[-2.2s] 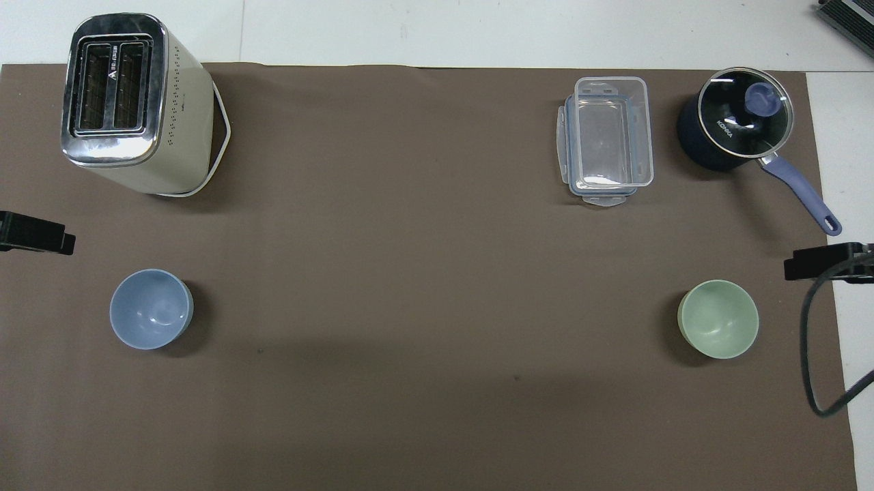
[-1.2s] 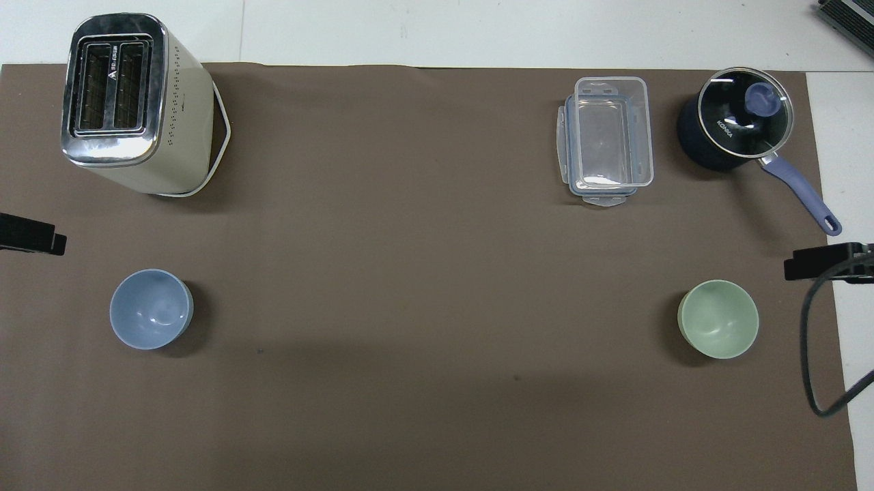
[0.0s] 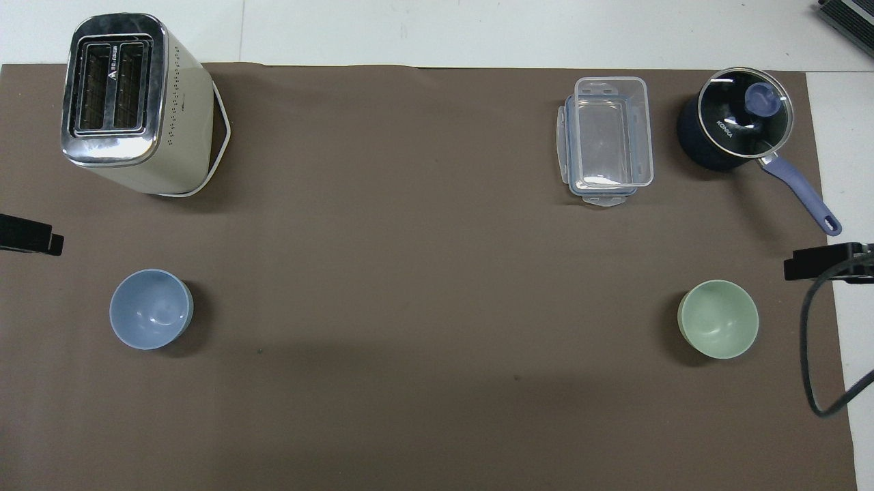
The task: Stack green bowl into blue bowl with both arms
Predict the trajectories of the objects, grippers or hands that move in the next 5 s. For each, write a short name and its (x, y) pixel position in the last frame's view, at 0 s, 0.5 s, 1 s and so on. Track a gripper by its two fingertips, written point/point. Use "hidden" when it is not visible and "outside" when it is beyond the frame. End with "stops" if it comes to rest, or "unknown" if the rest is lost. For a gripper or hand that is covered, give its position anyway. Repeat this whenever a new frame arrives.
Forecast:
blue bowl: (150, 310) (150, 310) (150, 310) (150, 310) (150, 310) (150, 310) (150, 310) (147, 311) (150, 311) (205, 308) (364, 315)
robot's left gripper: (51, 243)/outside (50, 242)/outside (42, 243)/outside (33, 248)/outside (75, 273)/(26, 270) (114, 295)/(78, 293) (133, 306)/(102, 304) (123, 306)/(121, 306) (121, 303)/(120, 303) (206, 293)/(204, 293) (346, 313)/(344, 313)

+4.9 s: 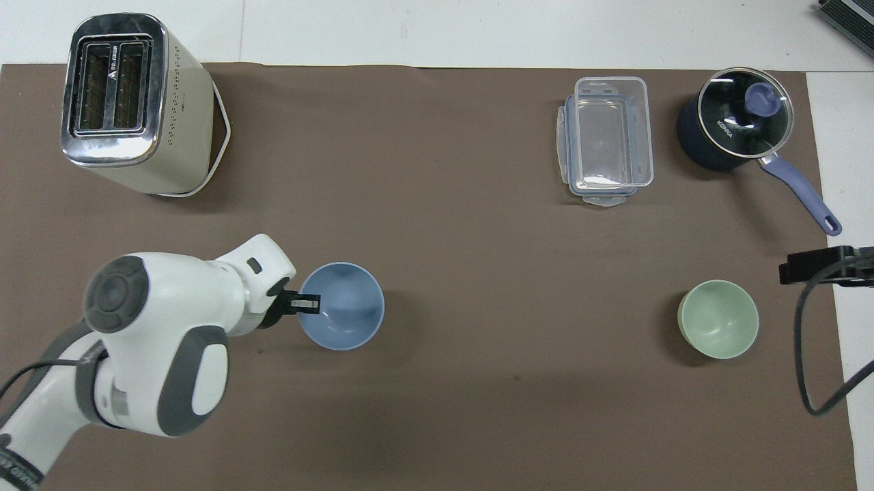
blue bowl: (340, 307) (430, 341) (444, 353) stops
robot's left gripper: (322, 305)/(320, 304) (403, 339)/(401, 339) (411, 346)/(409, 346) (425, 335)/(388, 332) (348, 273)/(295, 273) (191, 229)/(127, 224) (66, 212)/outside (70, 193)/outside (75, 211)/outside stops
robot's right gripper: (870, 279)/(786, 276) (870, 279)/(786, 276) (870, 279)/(786, 276) (871, 279)/(787, 276) outside/(805, 280) (824, 276)/(761, 284) (786, 284)/(732, 293) (774, 292)/(723, 302) (773, 300)/(728, 316) (767, 313)/(737, 327) (752, 316)/(750, 317)

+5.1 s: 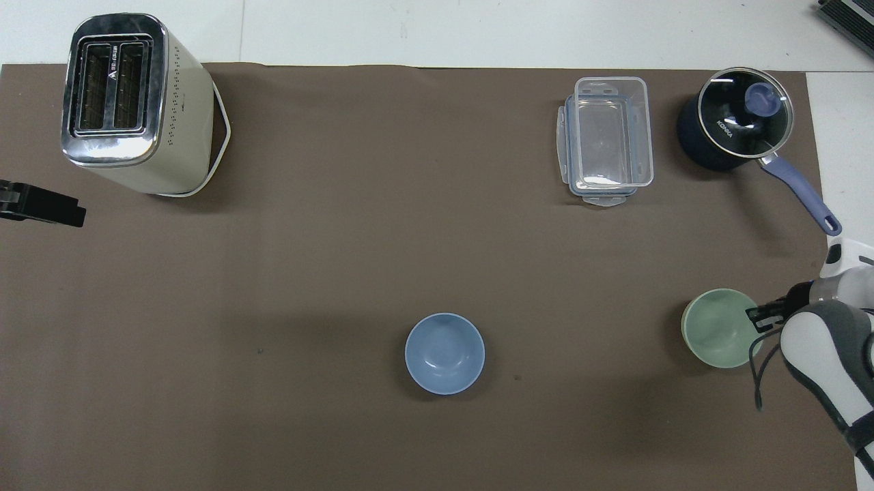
green bowl: (722, 327) (731, 313) (682, 309) (572, 315) (502, 341) (471, 352) (448, 354) stops
robot's right gripper: (755, 314)/(753, 315) (763, 299)/(760, 300) (710, 291)/(707, 291) (605, 308)/(602, 308) (541, 336)/(539, 336) (511, 348)/(508, 348) (487, 344)/(485, 345) (482, 344)/(479, 344) (482, 347)/(480, 347) (480, 347)/(477, 347) (495, 340)/(461, 349)

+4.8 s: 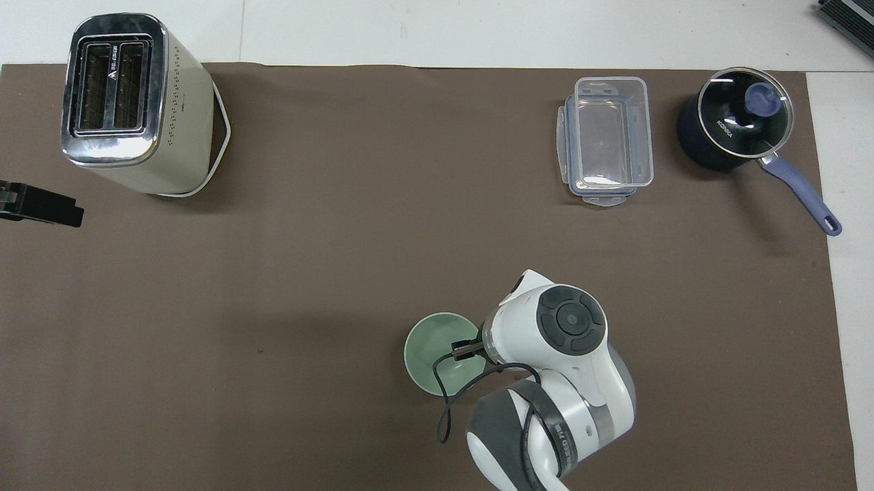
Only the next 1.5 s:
robot's right gripper: (487, 344)/(469, 348) (539, 314)/(485, 324) (670, 272)/(607, 271) (801, 258)/(729, 251)

